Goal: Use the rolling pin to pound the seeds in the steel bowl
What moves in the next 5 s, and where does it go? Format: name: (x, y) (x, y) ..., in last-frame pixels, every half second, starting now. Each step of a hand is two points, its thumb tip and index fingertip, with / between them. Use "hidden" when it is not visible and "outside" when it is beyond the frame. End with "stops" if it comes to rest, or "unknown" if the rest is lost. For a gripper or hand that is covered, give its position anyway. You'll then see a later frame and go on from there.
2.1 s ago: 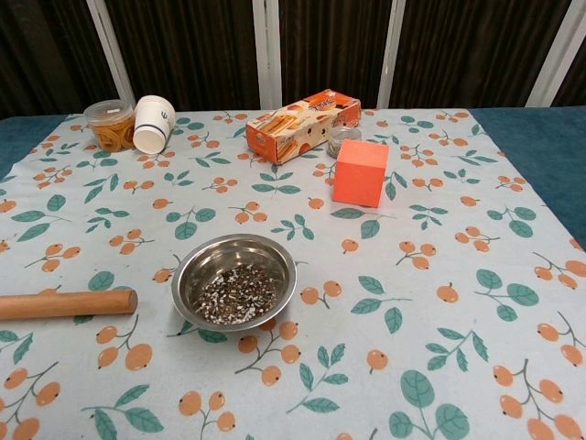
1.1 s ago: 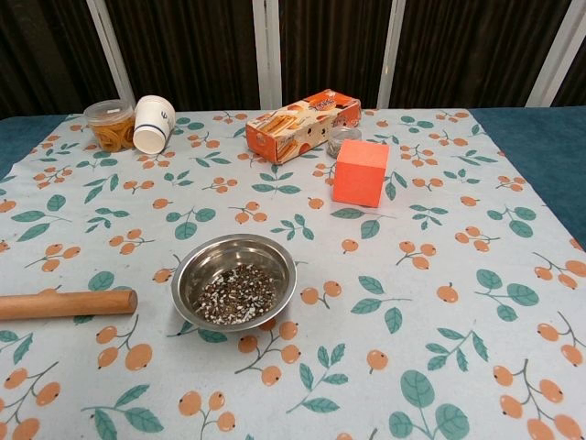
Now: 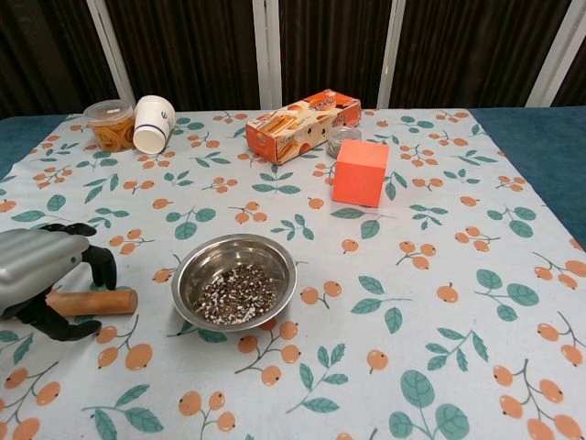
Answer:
wooden rolling pin: (57, 304) (60, 297) (66, 257) (91, 177) (171, 103) (221, 112) (244, 144) (256, 181) (255, 188) (252, 178) (244, 182)
steel bowl with seeds: (234, 282) (234, 282) (234, 282) (234, 282) (234, 282) (234, 282) (234, 282) (234, 283) (228, 284) (218, 285) (216, 285)
five-fingered robot hand: (99, 324)/(112, 288) (107, 305)/(111, 284) (117, 252)/(120, 227) (143, 150)/(144, 123) (203, 40)/(200, 16) (231, 29)/(231, 13) (255, 83)/(255, 52) (272, 128)/(272, 95) (271, 139)/(273, 105) (267, 129)/(269, 95) (258, 134)/(259, 100)

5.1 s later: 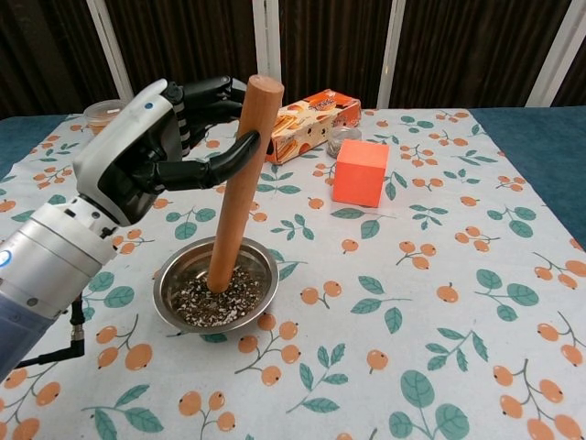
wooden rolling pin: (243, 183) (237, 197) (242, 181) (249, 144) (227, 131) (154, 120) (70, 144) (66, 202) (71, 235) (67, 233) (72, 237)
five-fingered robot hand: (256, 136)/(256, 102) (251, 151)/(252, 118) (256, 132)/(257, 98) (263, 90)/(264, 53) (244, 84)/(247, 45) (191, 94)/(196, 58) (125, 137)/(130, 111) (121, 203)/(126, 183) (127, 237)/(134, 217) (118, 237)/(133, 216) (79, 232)/(111, 163)

